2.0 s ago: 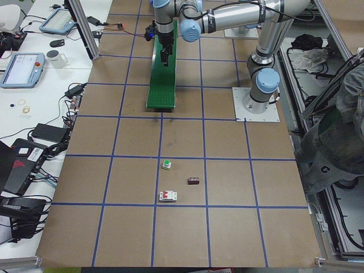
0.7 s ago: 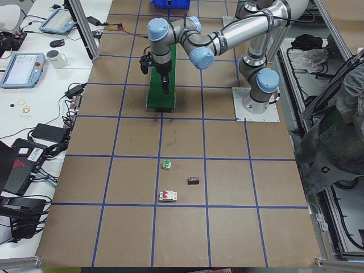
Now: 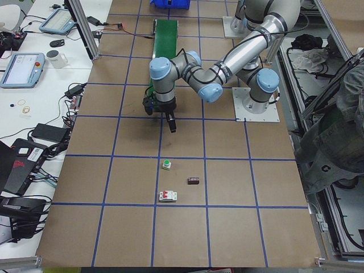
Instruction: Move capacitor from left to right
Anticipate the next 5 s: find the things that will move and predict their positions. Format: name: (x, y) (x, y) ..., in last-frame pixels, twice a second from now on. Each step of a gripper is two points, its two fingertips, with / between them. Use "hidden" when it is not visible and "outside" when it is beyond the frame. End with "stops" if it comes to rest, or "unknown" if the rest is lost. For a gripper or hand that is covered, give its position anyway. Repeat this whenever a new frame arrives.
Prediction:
dark brown cylindrical capacitor: (193, 181) (193, 181) (193, 181) (193, 181) (193, 181) (193, 181) (193, 180) (192, 179) (190, 176) (176, 143) (162, 111)
robot's left gripper: (173, 132)/(170, 119) (181, 162)/(179, 147) (188, 173)/(188, 157) (192, 182)/(192, 165) (192, 186)/(191, 170) (195, 187)/(194, 170) (196, 186)/(195, 174) (197, 183)/(197, 177) (192, 181)/(192, 175) (168, 150)/(167, 145) (155, 115)/(156, 110)

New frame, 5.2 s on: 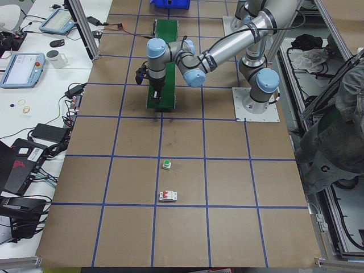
dark brown cylindrical capacitor: (156, 98) (160, 90) (164, 83) (165, 82) (165, 83) (165, 84) (166, 81) (166, 77) (166, 74) (167, 70) (167, 66)
robot's left gripper: (157, 104)/(158, 100) (163, 84)/(165, 80) (166, 84)/(167, 80) (168, 86)/(169, 82) (168, 89)/(169, 84) (167, 90)/(168, 82) (163, 87)/(165, 76) (159, 81)/(161, 69) stops
robot's right gripper: (168, 4)/outside (168, 4)/outside (168, 4)/outside (168, 4)/outside (168, 4)/outside (168, 4)/outside (168, 4)/outside (168, 4)/outside (168, 6)/outside (170, 9)/(171, 2) (170, 13)/(171, 6)

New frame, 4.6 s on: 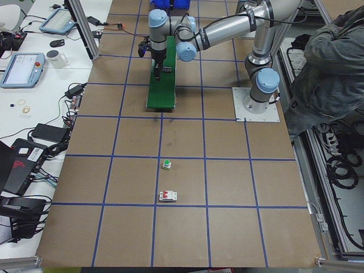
dark brown cylindrical capacitor: (167, 69) (167, 65) (167, 61) (168, 58) (168, 54) (168, 51) (168, 47) (169, 44) (169, 41) hidden hidden
robot's right gripper: (170, 10)/(171, 3) (170, 13)/(171, 6) (168, 18)/(170, 11) (164, 22)/(166, 15) (162, 28)/(163, 21) (163, 31)/(165, 25) (165, 33)/(166, 27) (164, 34)/(165, 27) (166, 35)/(167, 29) (168, 37)/(169, 30) (170, 37)/(171, 34)

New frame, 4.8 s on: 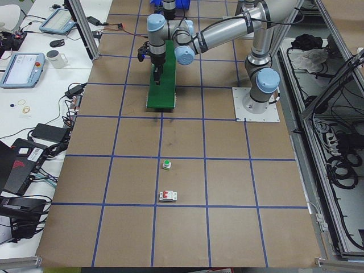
robot's right gripper: (169, 37)/(170, 33) (171, 36)/(171, 34) (166, 22)/(166, 19) outside outside outside outside outside outside outside outside

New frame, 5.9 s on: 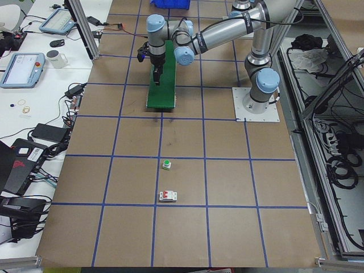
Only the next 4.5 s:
robot's left gripper: (158, 85)/(161, 74) (158, 85)/(160, 74) (158, 85)/(160, 74) (158, 85)/(161, 75) (158, 86)/(160, 75) (158, 87)/(160, 76) (158, 93)/(160, 82) (158, 93)/(159, 82) (158, 78)/(161, 67) (166, 63)/(170, 52)

